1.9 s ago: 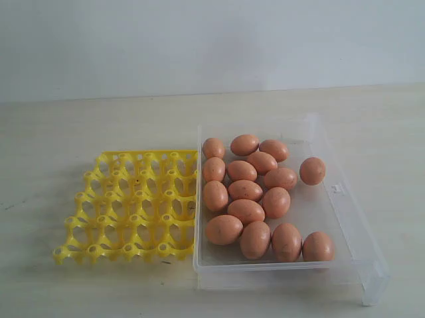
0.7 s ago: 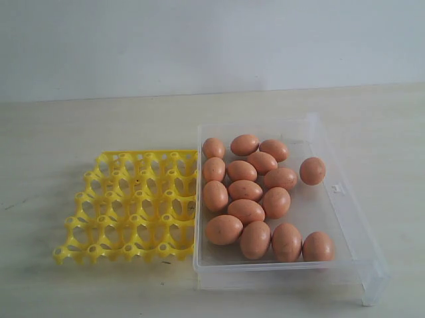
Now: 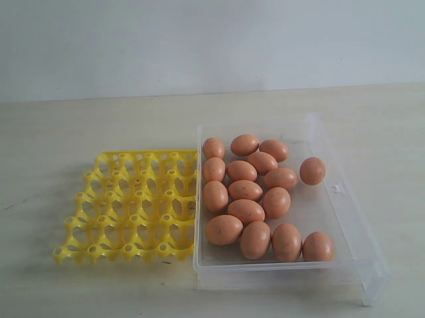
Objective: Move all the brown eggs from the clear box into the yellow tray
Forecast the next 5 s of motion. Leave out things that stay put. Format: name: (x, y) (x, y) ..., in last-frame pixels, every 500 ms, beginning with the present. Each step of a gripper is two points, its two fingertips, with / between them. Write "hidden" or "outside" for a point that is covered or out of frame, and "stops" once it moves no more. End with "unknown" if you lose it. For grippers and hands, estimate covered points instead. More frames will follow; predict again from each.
brown egg: (276, 202) (276, 202) (278, 203) (279, 204) (279, 204) (279, 204) (282, 207) (282, 203) (271, 169) (260, 136) (163, 121)
brown egg: (246, 211) (246, 211) (248, 212) (249, 213) (249, 213) (249, 213) (251, 211) (253, 209) stops
brown egg: (242, 172) (242, 172) (243, 172) (244, 173) (244, 173) (244, 173) (248, 169) stops
robot's right gripper: outside (356, 256)/(374, 249) (286, 191)/(310, 186) (279, 178)/(308, 175) (266, 190)/(301, 193) (260, 191)/(293, 196) (260, 195)/(291, 201) (264, 201)/(294, 202) (269, 202)/(294, 198) (234, 126)/(261, 121) (137, 98)/(168, 93)

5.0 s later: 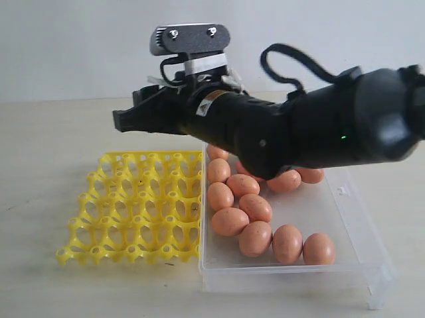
brown egg: (163, 121) (117, 135) (108, 156) (116, 154) (116, 150) (111, 157) (111, 160) (110, 163) stops
robot's right gripper: (137, 98)/(168, 93) (80, 120)/(109, 114) (80, 148)/(107, 141) (91, 142)/(116, 136) (88, 138)/(114, 132) (86, 146)/(112, 139) (86, 149)/(114, 141) (81, 138)/(112, 130) (154, 127)/(155, 127) (254, 151)/(277, 138) (271, 160)/(297, 141)

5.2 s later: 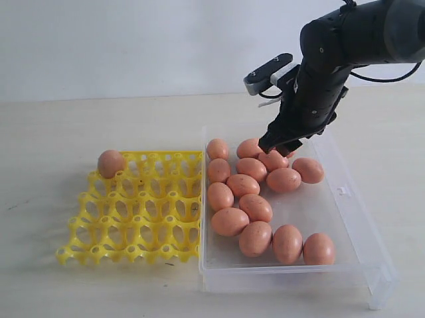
brown egg: (308, 170) (308, 170) (309, 171) (307, 173) (303, 176) (301, 169) (210, 123) hidden hidden hidden hidden
brown egg: (284, 180) (284, 180) (277, 191) (274, 196) stops
robot's right gripper: (281, 152)/(305, 134) (286, 161)/(311, 148) (289, 168)/(312, 153) (286, 180)/(309, 167) (282, 180)/(302, 169) (280, 170)/(301, 160) (183, 105)/(209, 99) (119, 123)/(145, 114) (112, 131)/(137, 123) (115, 138)/(140, 130) (115, 141)/(140, 133)

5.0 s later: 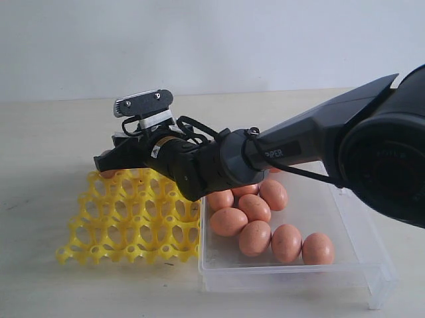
brown egg: (243, 186) (243, 186) (243, 186) (243, 186) (243, 186) (243, 186) (243, 186) (242, 185) (236, 181) stops
robot's right gripper: (115, 141)/(140, 133) (115, 141)/(140, 132) (115, 141)/(140, 132) (112, 139)/(144, 129) (130, 141)/(132, 141) (198, 156)/(209, 149) (246, 147)/(276, 137) (255, 187)/(279, 175) (255, 199)/(278, 187) (253, 201)/(278, 192) (254, 202)/(278, 194)

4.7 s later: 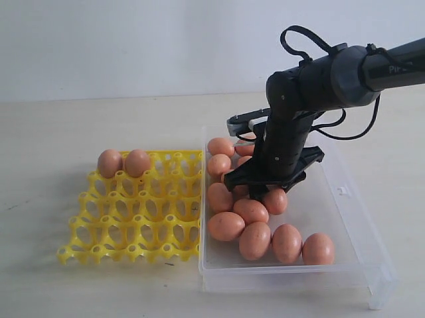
brown egg: (274, 199) (272, 193) (247, 151) (181, 125) hidden hidden hidden (163, 154) (163, 156) (162, 160) (162, 162)
brown egg: (251, 211) (251, 211) (255, 204) (258, 200) (257, 202) (254, 205) stops
robot's right gripper: (253, 201)/(277, 192) (253, 202)/(277, 193) (228, 142)/(254, 135) (152, 110)/(179, 100) (132, 131)/(158, 120) (140, 127)/(165, 117) (145, 139)/(169, 129) (145, 143)/(169, 134) (145, 145)/(169, 136) (142, 145)/(172, 135) (146, 105)/(147, 105)

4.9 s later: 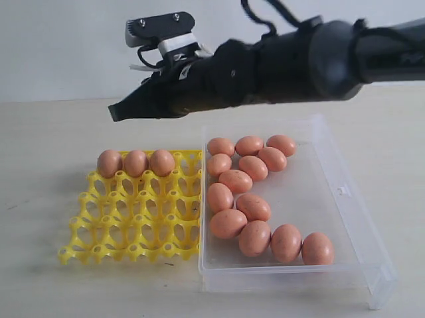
brown egg: (253, 207) (253, 207) (253, 207) (254, 208) (233, 184) (207, 154) (182, 125) hidden hidden hidden hidden
robot's right gripper: (141, 103)/(148, 101) (225, 139)/(242, 132) (238, 188)/(262, 169) (235, 208)/(256, 187) (233, 222)/(253, 201) (227, 212)/(246, 194) (159, 126)/(187, 115) (154, 113)/(182, 108) (162, 129)/(187, 125) (167, 145)/(192, 140) (171, 143)/(196, 139)

